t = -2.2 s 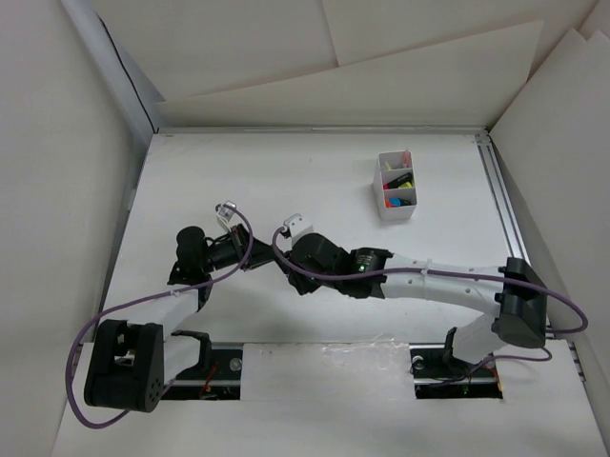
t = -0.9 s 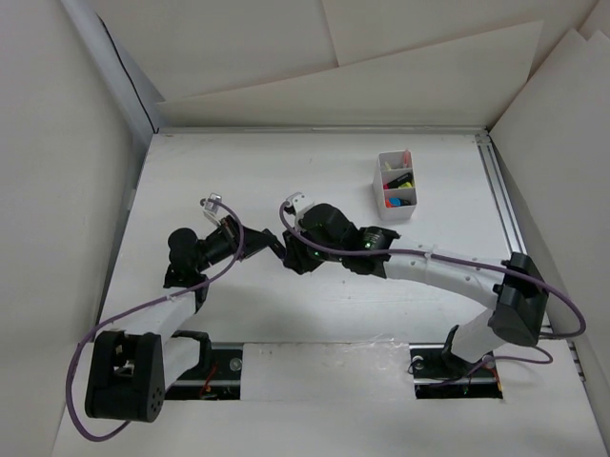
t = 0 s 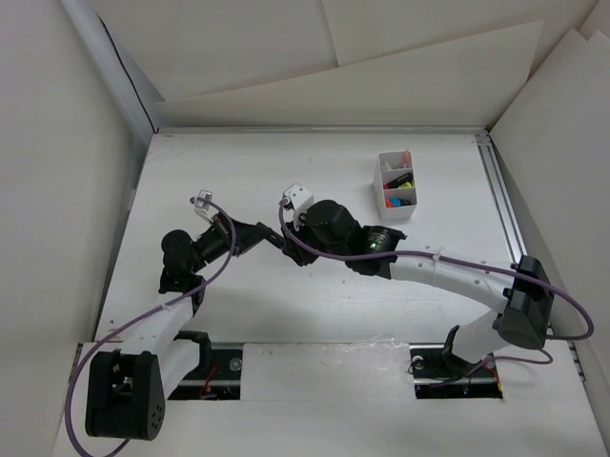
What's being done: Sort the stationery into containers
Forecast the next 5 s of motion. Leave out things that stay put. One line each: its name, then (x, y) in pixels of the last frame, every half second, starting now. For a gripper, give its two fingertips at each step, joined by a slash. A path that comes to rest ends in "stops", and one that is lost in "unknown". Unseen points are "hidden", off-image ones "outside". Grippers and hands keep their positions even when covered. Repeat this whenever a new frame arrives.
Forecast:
black highlighter with purple tip: (273, 237) (276, 246) (279, 256) (283, 270) (284, 281) (284, 279) (285, 272) (284, 265) (285, 259) (285, 254) (279, 249)
purple highlighter cap: hidden hidden hidden hidden (295, 296) (295, 293) (295, 289) (299, 293) (304, 301) (304, 311) (305, 334)
left gripper: (269, 229)/(266, 235) (273, 238)/(269, 243) (277, 247)/(273, 253) (282, 260)/(278, 267) (284, 271)/(280, 278) (285, 270)/(281, 277) (286, 265)/(282, 271) (285, 258)/(281, 264) (284, 252)/(281, 258) (284, 247)/(280, 253) (277, 241)/(273, 248)
right gripper: (283, 252)/(290, 246) (286, 262)/(292, 255) (288, 273)/(295, 266) (287, 273)/(296, 273) (281, 258)/(295, 270) (282, 262)/(301, 277) (287, 274)/(311, 287) (289, 275)/(314, 289) (290, 278)/(316, 292) (292, 281)/(318, 294) (309, 293)/(334, 304)

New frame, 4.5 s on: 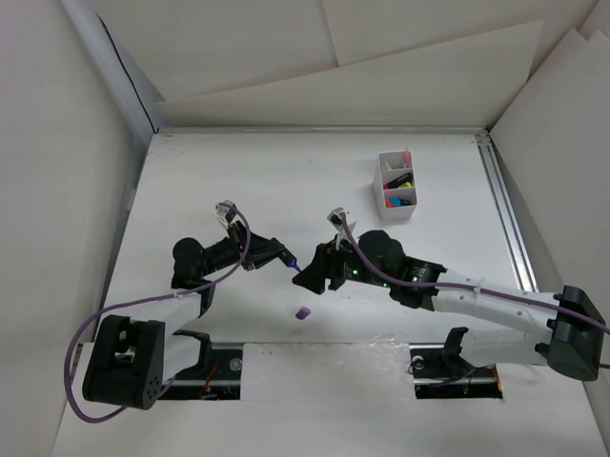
black highlighter with purple tip: (285, 254) (278, 248) (273, 239) (268, 239) (266, 238) (266, 239) (266, 240) (267, 242) (268, 244) (273, 256) (275, 269)
purple highlighter cap: (302, 313) (305, 336) (303, 336) (291, 319) (289, 320) hidden hidden hidden hidden (307, 301) (299, 304)
left gripper: (284, 247)/(280, 253) (276, 241)/(273, 248) (272, 231)/(268, 238) (267, 231)/(264, 238) (265, 230)/(262, 237) (265, 232)/(262, 238) (265, 232)/(262, 239) (266, 235)/(263, 241) (267, 237)/(264, 243) (273, 249)/(270, 256) (275, 262)/(271, 268)
right gripper: (292, 281)/(318, 294) (311, 294)/(335, 306) (302, 336)/(305, 349) (296, 313)/(301, 327) (284, 314)/(291, 324) (283, 318)/(289, 330) (283, 321)/(288, 333) (282, 325)/(290, 329) (282, 326)/(291, 328) (300, 309)/(307, 303) (297, 308)/(304, 300)

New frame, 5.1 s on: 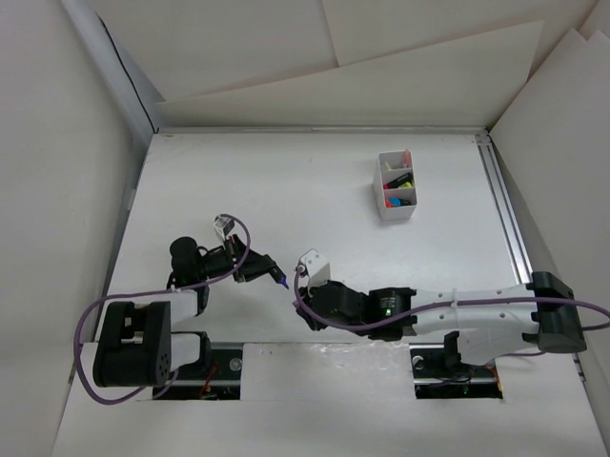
black highlighter with purple tip: (275, 271) (275, 271) (275, 271) (275, 272) (275, 274) (275, 275) (275, 274) (273, 270) (270, 262) (270, 253) (267, 247)
purple highlighter cap: (297, 305) (289, 300) (287, 298) (287, 296) (287, 295) hidden hidden hidden hidden (282, 267) (281, 262)
left gripper: (275, 264)/(272, 269) (275, 263)/(272, 269) (275, 263)/(272, 269) (275, 264)/(272, 270) (275, 265)/(272, 271) (275, 266)/(272, 271) (275, 265)/(271, 270) (274, 262)/(271, 267) (272, 256)/(268, 261) (271, 247)/(267, 253) (267, 242)/(263, 247)
right gripper: (295, 308)/(302, 301) (287, 306)/(294, 298) (285, 304)/(292, 296) (285, 302)/(292, 294) (285, 300)/(292, 293) (284, 299)/(291, 291) (284, 296)/(290, 289) (282, 291)/(289, 283) (279, 282)/(286, 275) (281, 273)/(288, 265) (279, 267)/(286, 260)

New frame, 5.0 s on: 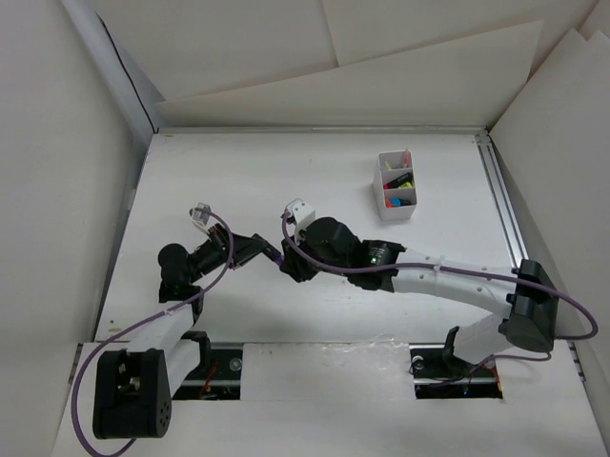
black highlighter with purple tip: (267, 248) (263, 245) (257, 234) (259, 233) (261, 230) (265, 233) (266, 236) (265, 240) (264, 239) (266, 241) (266, 246)
left gripper: (267, 242)/(263, 248) (264, 239)/(260, 245) (259, 230)/(256, 235) (261, 229)/(258, 235) (275, 244)/(273, 250) (279, 247)/(277, 252) (277, 247)/(275, 252) (275, 248)/(273, 252) (274, 247)/(272, 252) (274, 247)/(272, 253) (277, 254)/(275, 259)
right gripper: (279, 268)/(286, 260) (272, 265)/(279, 257) (265, 256)/(273, 249) (269, 255)/(276, 248) (271, 253)/(279, 247) (273, 257)/(281, 252) (273, 260)/(282, 254) (272, 263)/(283, 256) (268, 270)/(282, 255) (279, 243)/(298, 254) (269, 234)/(285, 246)

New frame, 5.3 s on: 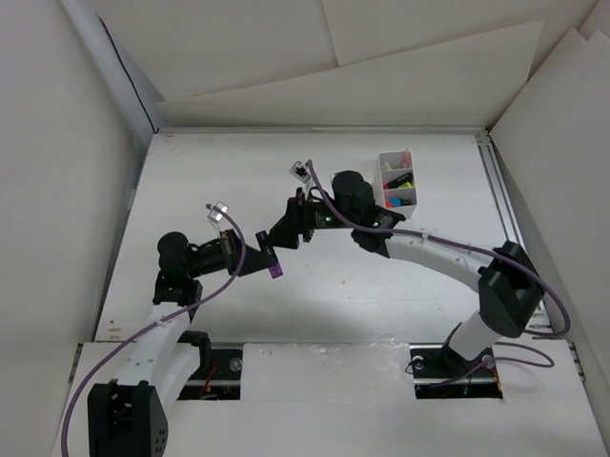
black highlighter with purple tip: (267, 249) (267, 251) (267, 252) (316, 211) (378, 172) (423, 183) hidden hidden hidden hidden hidden
purple highlighter cap: (275, 271) (277, 272) (277, 272) (317, 230) (370, 189) (413, 193) hidden hidden hidden hidden hidden
left gripper: (277, 259)/(275, 264) (277, 260)/(275, 265) (277, 261)/(275, 266) (277, 252)/(276, 257) (277, 241)/(276, 245) (276, 234)/(276, 237) (274, 227)/(274, 231) (274, 225)/(273, 228) stops
right gripper: (264, 240)/(273, 245) (261, 241)/(267, 244) (258, 241)/(263, 243) (312, 204)/(317, 201) (379, 170)/(384, 161) (422, 185)/(425, 177) (407, 192)/(410, 184) (399, 195)/(401, 188) (396, 199)/(399, 191) (394, 202)/(399, 192) (373, 196)/(390, 207)

